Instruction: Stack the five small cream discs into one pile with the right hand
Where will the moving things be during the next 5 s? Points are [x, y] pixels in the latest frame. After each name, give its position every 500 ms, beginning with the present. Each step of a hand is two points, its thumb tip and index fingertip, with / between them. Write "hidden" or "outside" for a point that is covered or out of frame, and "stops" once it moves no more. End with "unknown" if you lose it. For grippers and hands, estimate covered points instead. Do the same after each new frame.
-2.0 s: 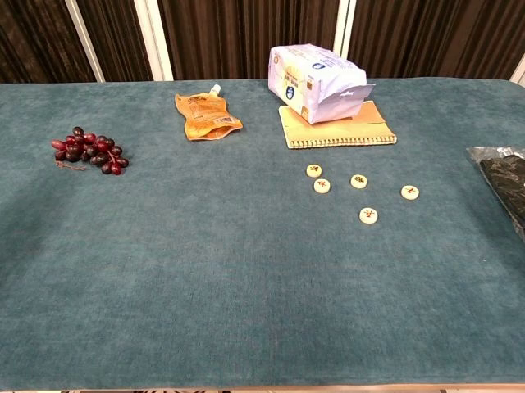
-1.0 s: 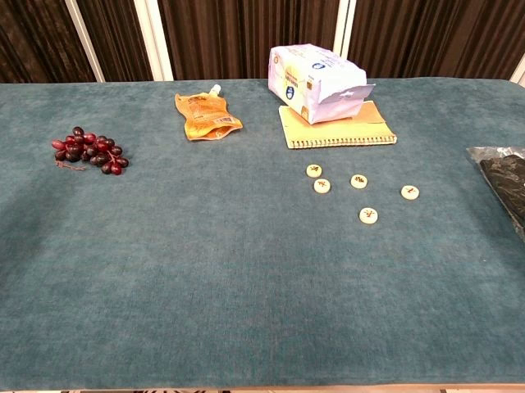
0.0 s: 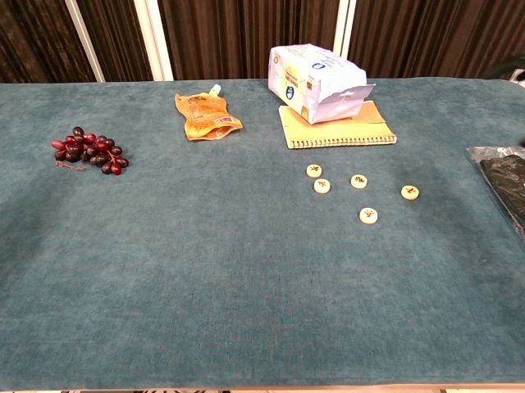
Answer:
right robot hand: [522, 142]/[486, 79] [377, 124]/[352, 85] [317, 144]/[300, 115] [300, 157]/[290, 136] [312, 170]/[304, 157] [315, 171]/[309, 160] [316, 173]/[312, 163] [316, 174]/[312, 164] [314, 176]/[311, 164] [314, 176]/[311, 164] [316, 170]/[313, 158]

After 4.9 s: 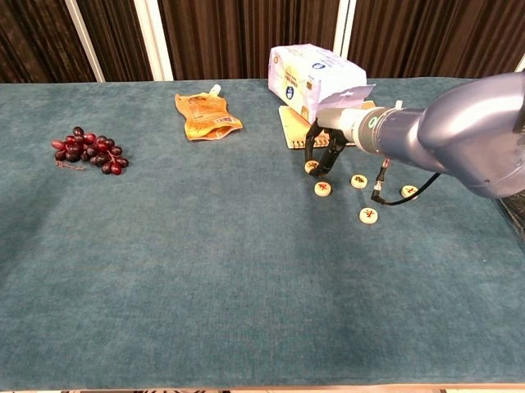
small cream disc: [312, 167] [335, 154] [349, 166] [359, 175] stops
right robot hand: [311, 173]/[308, 160] [336, 160]/[330, 147] [350, 172]/[344, 160] [360, 180]/[355, 168] [361, 183]/[356, 171] [361, 182]/[357, 170] [361, 183]/[357, 171] [360, 181]/[354, 170] [363, 182]/[357, 170] [362, 181]/[355, 170] [352, 174]/[341, 160]

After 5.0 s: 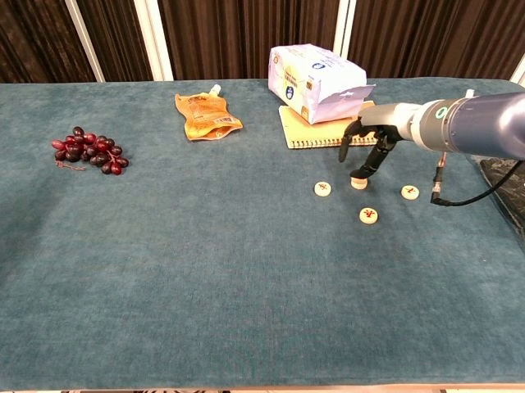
small cream disc: [322, 189] [322, 189] [322, 189] [322, 189] [322, 189] [322, 189] [322, 189] [322, 189] [322, 189] [324, 178] [339, 163]
right robot hand: [352, 174]/[341, 160] [317, 181]/[305, 162] [317, 185]/[305, 167] [322, 190]/[311, 174] [326, 195]/[316, 180] [328, 194]/[321, 181] [327, 195]/[320, 182] [326, 195]/[319, 182] [324, 195]/[319, 182] [326, 184]/[321, 170] [341, 169]/[336, 155]

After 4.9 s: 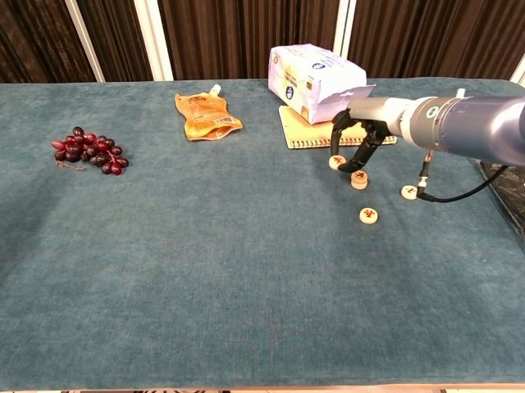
small cream disc: [337, 162] [346, 166] [355, 169] [360, 169] stops
right robot hand: [340, 168]/[335, 155] [349, 171]/[343, 158] [357, 174]/[352, 161] [364, 174]/[358, 162] [365, 176]/[359, 164] [363, 177]/[357, 164] [363, 177]/[357, 164] [363, 176]/[355, 164] [367, 167]/[355, 151] [386, 171]/[368, 145] [401, 204]/[381, 172]

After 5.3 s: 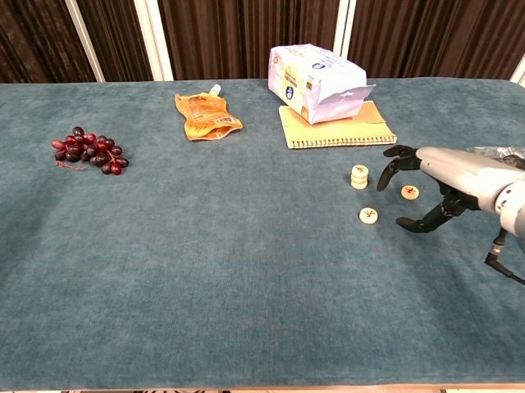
small cream disc: [368, 215] [368, 215] [368, 215] [368, 215] [368, 215] [368, 216] [367, 216] [370, 205] [378, 177] [368, 160] [361, 162]
right robot hand: [398, 221]/[380, 189] [388, 224]/[373, 196] [385, 223]/[375, 201] [379, 223]/[371, 205] [372, 223]/[367, 206] [371, 223]/[367, 208] [369, 223]/[366, 208] [372, 213]/[369, 196] [381, 184]/[377, 168] [371, 165]/[367, 151] [363, 167]/[360, 154]

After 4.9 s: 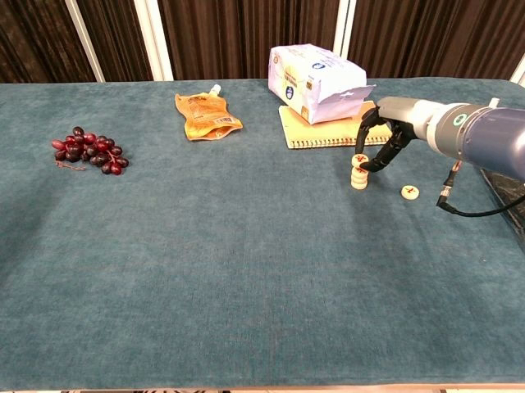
right robot hand: [363, 166]/[359, 153] [365, 170]/[361, 157] [366, 171]/[362, 159] [365, 171]/[362, 160] [364, 171]/[360, 159] [367, 163]/[360, 150] [410, 179]/[397, 155] [415, 196]/[404, 172] [420, 204]/[413, 186] [415, 203]/[410, 186] [412, 203]/[409, 188]

